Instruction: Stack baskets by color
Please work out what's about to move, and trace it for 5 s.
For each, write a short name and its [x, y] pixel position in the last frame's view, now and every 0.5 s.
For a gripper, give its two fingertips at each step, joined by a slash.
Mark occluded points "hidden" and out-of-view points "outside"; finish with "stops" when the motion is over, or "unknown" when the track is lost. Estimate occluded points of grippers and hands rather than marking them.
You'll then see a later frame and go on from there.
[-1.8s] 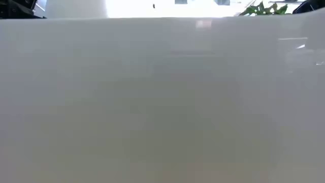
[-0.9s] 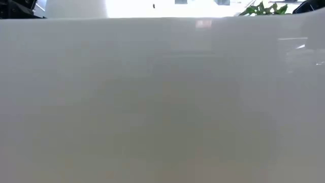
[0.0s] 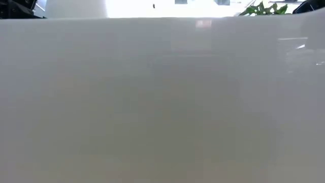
left gripper: [63, 33]/[61, 31] [63, 33]/[61, 31] [63, 33]/[61, 31] [63, 33]/[61, 31] [63, 33]/[61, 31] [64, 33]/[61, 31] [67, 30]/[65, 28] [70, 27]/[68, 25] stops
right gripper: [279, 46]/[284, 46] [279, 46]/[284, 46] [279, 46]/[284, 46] [279, 46]/[284, 46] [279, 46]/[284, 46] [279, 45]/[284, 45] [273, 28]/[278, 29] [267, 12]/[272, 14] [272, 23]/[281, 24] [277, 34]/[291, 34] [270, 49]/[285, 49]

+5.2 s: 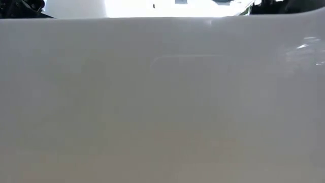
large glossy white bin: hidden hidden hidden hidden hidden [228, 31] [209, 10] [186, 2] [187, 1] [203, 3] [214, 7]
left gripper: [69, 28]/[67, 25] [69, 28]/[67, 25] [69, 28]/[67, 25] [69, 28]/[67, 25] [69, 29]/[67, 27] [67, 37]/[65, 36] [67, 49]/[64, 49] [68, 52]/[65, 53] stops
right gripper: [264, 56]/[279, 56] [262, 74]/[277, 74] [264, 97]/[274, 97] [268, 97]/[272, 97] [268, 70]/[270, 70] [251, 33]/[254, 33] outside outside outside outside outside

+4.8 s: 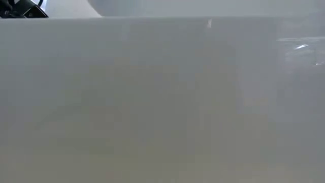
large glossy white bin: [162, 102] [178, 103] [212, 105] [229, 108] stops
large glossy white bin: [211, 5] [218, 10] [227, 25] [233, 42] [232, 71] [232, 78] stops
left gripper: [69, 53]/[66, 54] [69, 53]/[66, 55] [69, 53]/[66, 56] [69, 53]/[66, 56] [66, 53]/[63, 56] [70, 44]/[66, 46] [75, 34]/[71, 34] [71, 47]/[72, 47] [67, 61]/[74, 61] [66, 73]/[74, 73] [68, 84]/[73, 84]
right gripper: outside outside [209, 22]/[210, 23] [227, 38]/[226, 38] [223, 56]/[221, 59] [205, 37]/[205, 38] [186, 8]/[188, 6] [183, 13]/[185, 11] [180, 17]/[182, 17] [179, 20]/[181, 20] [180, 21]/[182, 20]

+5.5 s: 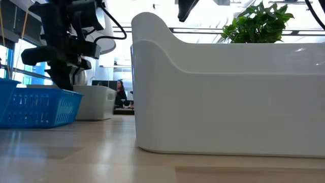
small white basket with handle holes: [73, 102] [80, 87] [92, 67] [96, 54] [101, 44] [105, 47] [106, 58] [107, 58] [107, 58] [106, 55] [111, 57]
left gripper: [70, 95]/[72, 94] [83, 80]/[85, 78] [99, 60]/[100, 58] [100, 49]/[101, 47] [102, 43]/[104, 41] [103, 48]/[105, 46] [105, 58]/[106, 56] [107, 58]/[108, 56] [107, 57]/[109, 55] [108, 57]/[109, 54] [108, 55]/[111, 51]
right gripper: [181, 21]/[183, 20] [187, 7]/[189, 7] outside outside outside outside [153, 15]/[143, 9] [150, 29]/[139, 25] [145, 45]/[136, 41] [143, 54]/[138, 51] [144, 55]/[142, 53]

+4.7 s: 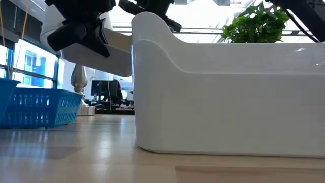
small white basket with handle holes: [106, 53] [115, 60] [127, 64] [154, 53] [173, 46] [174, 44] [176, 39] [190, 43] [204, 48] [187, 46] [192, 62]
left gripper: [108, 56]/[109, 53] [109, 54]/[113, 49] [109, 51]/[115, 45] [105, 46]/[113, 39] [102, 41]/[111, 33] [102, 37]/[111, 29] stops
right gripper: [142, 55]/[140, 53] [145, 55]/[143, 53] [152, 52]/[150, 50] [173, 37]/[171, 35] [188, 25]/[187, 23] [188, 24]/[186, 22] [190, 22]/[188, 20] [208, 29]/[207, 27] [226, 36]/[225, 34] [208, 52]/[207, 50] [208, 72]/[207, 70]

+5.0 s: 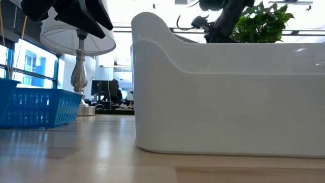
right gripper: [208, 72]/[207, 70] [209, 80]/[207, 78] [209, 88]/[207, 86] [209, 92]/[207, 90] [209, 92]/[207, 90] [209, 93]/[207, 90] [211, 93]/[206, 90] [213, 93]/[203, 91] [214, 97]/[202, 95] [214, 98]/[202, 96] [209, 90]/[197, 88]

